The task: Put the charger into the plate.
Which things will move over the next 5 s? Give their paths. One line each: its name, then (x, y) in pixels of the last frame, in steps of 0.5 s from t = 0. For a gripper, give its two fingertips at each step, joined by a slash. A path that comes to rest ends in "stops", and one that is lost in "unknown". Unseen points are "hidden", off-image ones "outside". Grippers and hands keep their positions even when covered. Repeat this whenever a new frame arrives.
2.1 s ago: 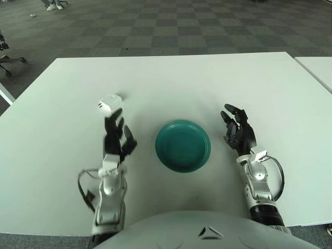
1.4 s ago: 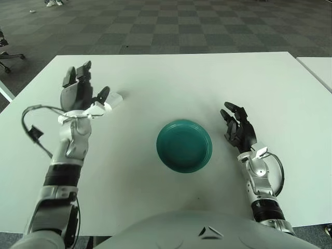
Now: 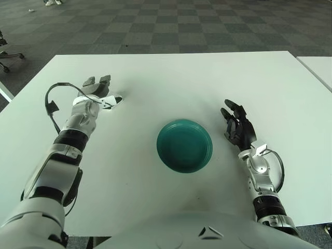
left gripper: (121, 99)/(109, 76) (121, 102)/(110, 84) (121, 105)/(110, 88) (121, 106)/(110, 90) (121, 104)/(111, 92) (121, 103)/(114, 96) (119, 104)/(118, 99) (120, 105)/(121, 100) (121, 101)/(120, 97) (124, 105)/(120, 98) (122, 112)/(114, 95)
right gripper: (231, 119)/(225, 101) (232, 118)/(226, 100) (233, 117)/(228, 99) (234, 117)/(229, 99) (236, 116)/(231, 98) (238, 115)/(232, 98) (240, 114)/(234, 98) (240, 114)/(234, 97) stops

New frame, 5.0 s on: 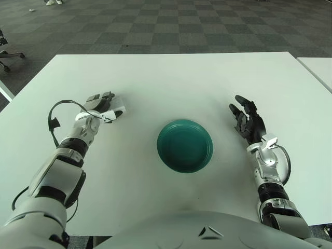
white charger: (115, 106) (114, 106) (114, 106) (112, 105) (110, 106) (113, 103) (116, 100) (130, 82) (158, 91) (178, 118) (188, 134)
left gripper: (122, 112)/(114, 95) (121, 115)/(111, 96) (120, 115)/(110, 96) (117, 113)/(109, 98) (115, 114)/(108, 96) (116, 112)/(112, 94) (119, 109)/(117, 92) (133, 93)/(133, 72) (156, 103)/(161, 77) (176, 129)/(185, 105) (185, 145)/(195, 121)

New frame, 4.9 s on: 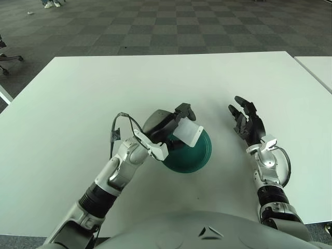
white charger: (188, 132) (190, 140) (187, 146) (187, 140) (184, 139) stops
teal plate: (184, 146) (184, 146) (184, 147) (184, 147) (179, 137) (177, 137) stops
left gripper: (185, 144)/(195, 119) (187, 151)/(196, 128) (185, 157)/(193, 134) (184, 151)/(191, 128) (182, 149)/(188, 127) (181, 148)/(187, 124) (179, 138)/(184, 108) (157, 108)/(156, 80) (114, 121)/(119, 101) (122, 127)/(124, 109) (126, 131)/(127, 112)
right gripper: (241, 114)/(236, 97) (240, 114)/(233, 97) (240, 115)/(233, 98) (240, 115)/(233, 98) (240, 115)/(233, 97) (240, 114)/(233, 97) (240, 114)/(233, 97) (239, 114)/(233, 96) (235, 116)/(230, 98) stops

